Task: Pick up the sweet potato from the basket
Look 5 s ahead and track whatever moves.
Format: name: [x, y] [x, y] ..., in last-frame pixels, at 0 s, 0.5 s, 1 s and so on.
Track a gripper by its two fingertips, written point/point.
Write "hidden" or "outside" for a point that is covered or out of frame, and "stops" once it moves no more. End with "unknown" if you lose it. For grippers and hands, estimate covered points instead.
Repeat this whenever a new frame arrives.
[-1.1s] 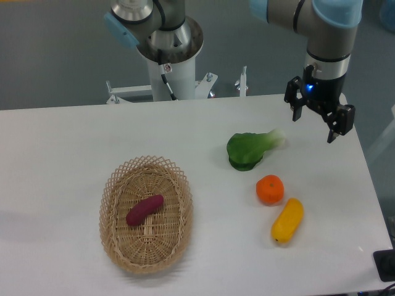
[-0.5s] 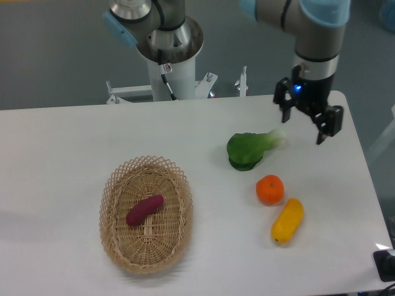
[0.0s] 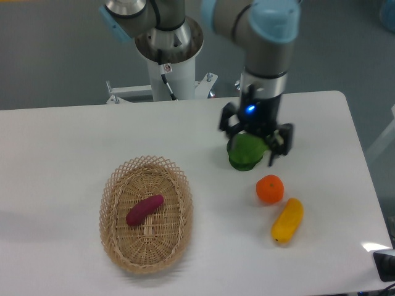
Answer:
purple sweet potato: [144, 210] [144, 210] [144, 210] [144, 210] [144, 210] [146, 211] [154, 214] [183, 214] [246, 188] [282, 172] [300, 163]
gripper: [270, 162]/[233, 148] [201, 197]/[166, 181] [170, 210]/[141, 192] [164, 211]/[138, 192] [162, 218]/[136, 199] [152, 214]/[144, 207] [152, 213]/[149, 210] [185, 217]/[181, 214] [255, 186]/[250, 183] [296, 166]/[291, 164] [305, 163]/[301, 160]

